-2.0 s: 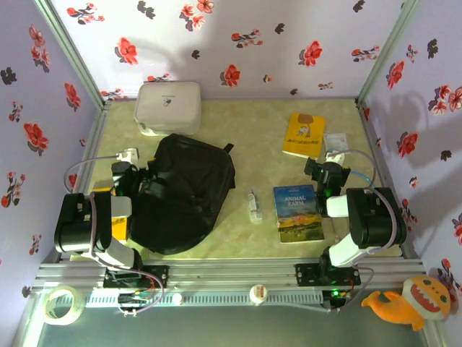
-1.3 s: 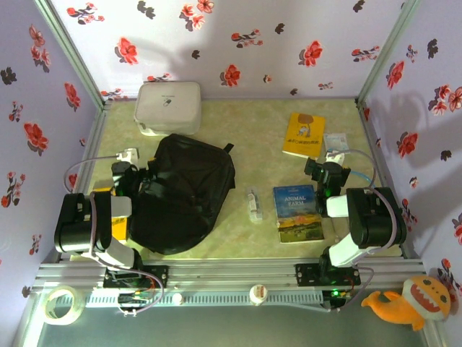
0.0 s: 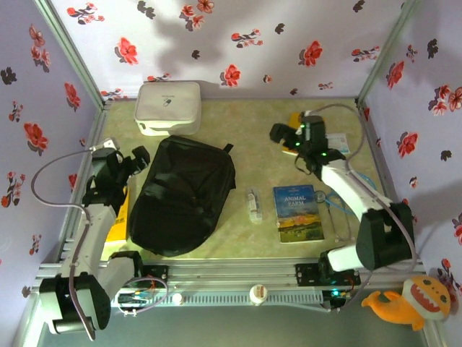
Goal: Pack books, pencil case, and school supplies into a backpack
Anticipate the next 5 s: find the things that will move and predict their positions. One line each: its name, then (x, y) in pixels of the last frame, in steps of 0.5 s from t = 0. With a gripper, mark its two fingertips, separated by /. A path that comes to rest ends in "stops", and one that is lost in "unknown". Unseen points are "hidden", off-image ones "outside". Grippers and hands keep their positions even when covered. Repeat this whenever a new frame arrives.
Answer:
black backpack: (182, 196) (182, 196) (193, 183) (209, 170) (211, 162) stops
white first-aid case: (168, 108) (168, 108) (168, 108) (169, 108) (157, 108) (152, 108) stops
left gripper: (148, 155)/(145, 165) (154, 165)/(149, 175) (166, 165)/(159, 175) (182, 162)/(176, 172) (184, 158)/(179, 168) (201, 158)/(196, 168) (222, 164)/(218, 172) (231, 167)/(228, 174) (238, 170)/(235, 177) (243, 172)/(239, 178) (242, 172)/(239, 178)
right gripper: (272, 133)/(279, 145) (239, 153)/(243, 161) (238, 155)/(241, 160) (257, 150)/(259, 154) (252, 134)/(254, 138) (245, 124)/(256, 134) (242, 157)/(252, 166) (244, 166)/(251, 173) (248, 168)/(252, 173) stops

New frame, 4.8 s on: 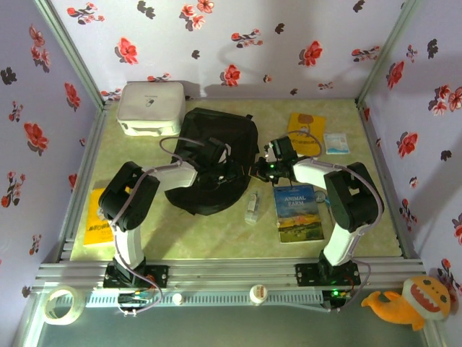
black backpack: (212, 160) (212, 160) (212, 160) (212, 161) (212, 161) (212, 160) (214, 156) (217, 152) (219, 147) (220, 143) (225, 140)
left gripper: (243, 172)/(239, 179) (242, 172)/(239, 178) (241, 172)/(238, 177) (238, 169)/(236, 175) (238, 168)/(236, 174) (238, 169)/(236, 175) (234, 172)/(232, 176) (230, 174)/(228, 178) (224, 177)/(222, 180) (217, 180)/(215, 182) (220, 176)/(218, 180)
right gripper: (250, 170)/(252, 173) (250, 170)/(252, 173) (250, 169)/(252, 173) (249, 166)/(251, 170) (247, 159)/(249, 163) (247, 160)/(249, 163) (249, 156)/(251, 160) (250, 152)/(253, 156) (253, 151)/(258, 158) (255, 150)/(263, 159) (250, 155)/(259, 167)

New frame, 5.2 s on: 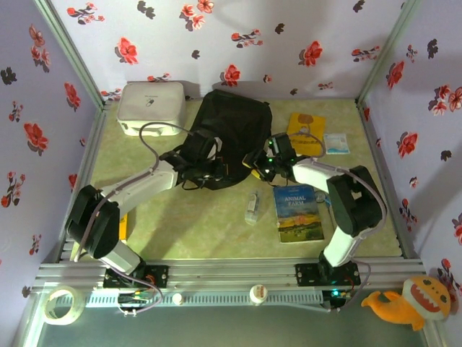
black backpack: (227, 140) (228, 132) (229, 132) (232, 134) (234, 135) (235, 135) (236, 136) (239, 137) stops
left gripper: (227, 170)/(225, 177) (222, 172)/(220, 176) (215, 170)/(214, 175) (241, 169)/(239, 176) (244, 171)/(241, 178) (231, 174)/(228, 179) (225, 178)/(222, 182) (218, 176)/(214, 181) (226, 179)/(223, 183) (239, 187)/(235, 191) (239, 190)/(237, 193)
right gripper: (243, 161)/(253, 173) (261, 152)/(263, 155) (264, 146)/(268, 150) (261, 155)/(272, 172) (259, 161)/(265, 172) (264, 165)/(267, 170) (265, 166)/(268, 170) (270, 166)/(273, 170) stops

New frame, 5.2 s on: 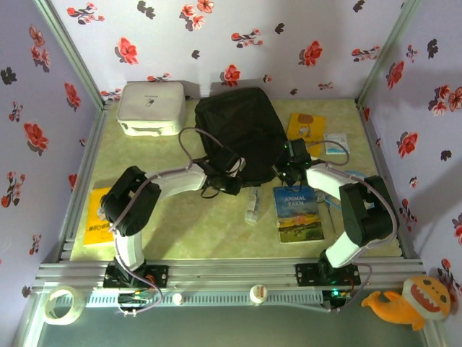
left gripper: (238, 190)/(236, 192) (233, 187)/(232, 189) (239, 182)/(237, 184) (245, 180)/(244, 182) (241, 179)/(239, 181) (233, 178)/(232, 180) (225, 177)/(224, 179) (210, 161)/(208, 166) (199, 148)/(196, 155) (200, 150)/(197, 158) (207, 152)/(205, 159)
right gripper: (273, 166)/(275, 170) (272, 166)/(274, 169) (273, 161)/(281, 171) (264, 163)/(274, 180) (264, 165)/(271, 179) (266, 166)/(271, 175) (269, 168)/(271, 172) (263, 163)/(268, 171) (257, 157)/(265, 171) (261, 151)/(270, 160) (262, 148)/(273, 156)

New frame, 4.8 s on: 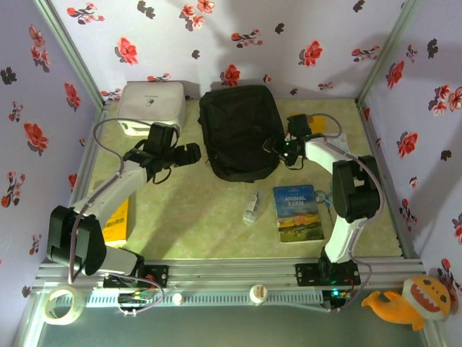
black backpack: (242, 133) (230, 129) stops
left gripper: (200, 152)/(198, 159) (219, 151)/(216, 159) (269, 179)/(266, 188) (278, 188)/(272, 197) (279, 192)/(272, 200) (284, 192)/(274, 201) (282, 197)/(273, 204) (280, 200)/(273, 206) (280, 203)/(274, 207) (282, 201)/(277, 205) (285, 198)/(281, 203)
right gripper: (263, 147)/(273, 153) (260, 150)/(274, 160) (295, 187)/(304, 201) (293, 194)/(304, 208) stops

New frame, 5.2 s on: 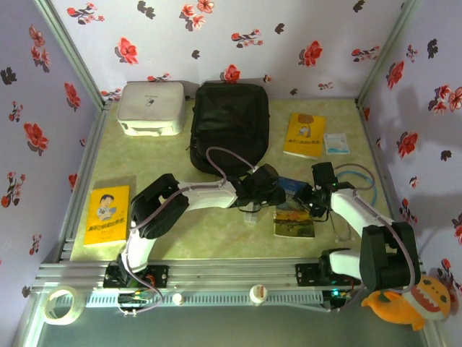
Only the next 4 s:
black backpack: (230, 129) (230, 129) (230, 129) (230, 129) (230, 129) (230, 129) (231, 129) (234, 132) (238, 135)
Animal Farm book: (294, 207) (264, 170) (236, 140) (219, 125) (221, 121) (241, 128) (272, 139) (279, 148) (298, 152)
left gripper: (286, 197)/(283, 202) (254, 163)/(252, 167) (222, 136)/(220, 141) (202, 125)/(200, 130) (202, 122)/(200, 129) (208, 128)/(204, 137) (219, 140)/(215, 148) (231, 150)/(227, 157) (241, 159)/(238, 163)
right gripper: (295, 197)/(305, 210) (289, 168)/(300, 185) (271, 145)/(281, 164) (244, 135)/(250, 154) (237, 135)/(240, 147) (255, 140)/(257, 146) (278, 148)/(280, 154) (283, 156)/(286, 161) (300, 161)/(302, 166)

